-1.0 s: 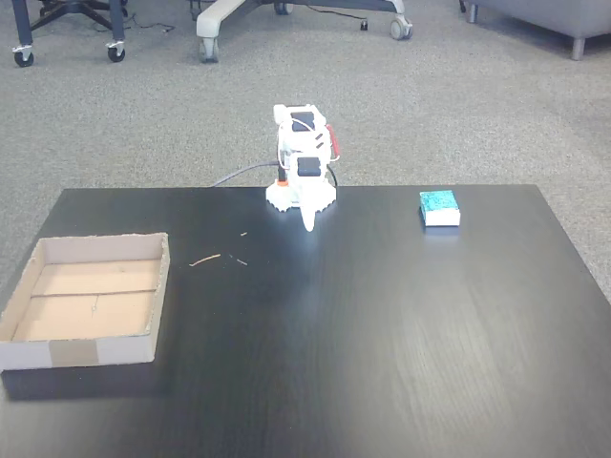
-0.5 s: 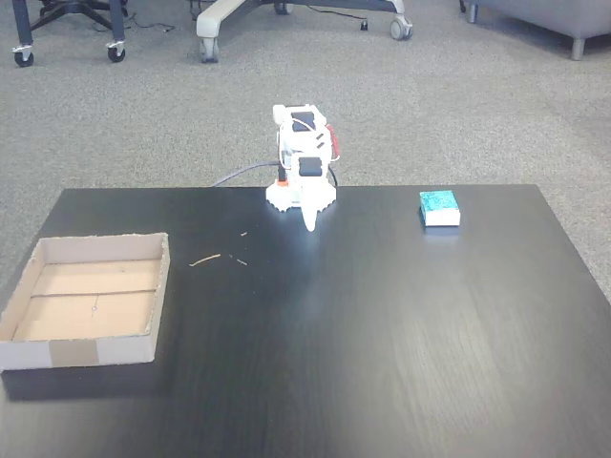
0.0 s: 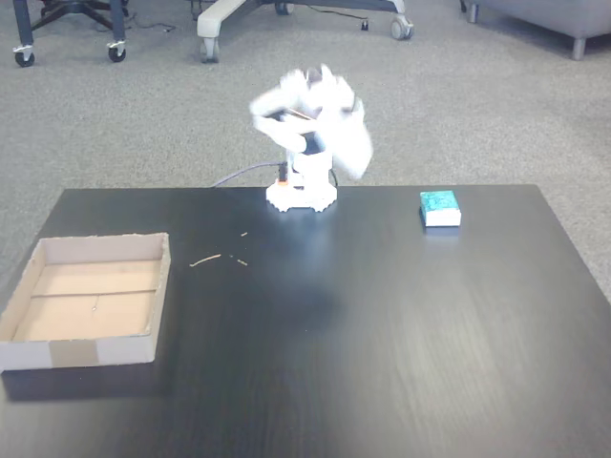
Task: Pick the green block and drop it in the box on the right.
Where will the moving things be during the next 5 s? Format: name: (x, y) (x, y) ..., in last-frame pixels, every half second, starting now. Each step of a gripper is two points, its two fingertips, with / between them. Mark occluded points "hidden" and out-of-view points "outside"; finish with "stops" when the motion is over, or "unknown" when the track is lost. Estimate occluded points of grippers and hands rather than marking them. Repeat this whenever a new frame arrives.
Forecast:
green and white block: (440, 208) (440, 208) (440, 208) (318, 180) (166, 145) (128, 224) (94, 282) stops
white robot gripper: (351, 177)/(359, 177) (398, 185)/(447, 181) (415, 210)/(463, 208) (300, 183)/(325, 185) (154, 141)/(155, 149) (116, 222)/(117, 230) (122, 244)/(138, 249) (245, 195)/(249, 199) (294, 216)/(294, 219) (314, 226)/(315, 229) (316, 228)/(317, 231)

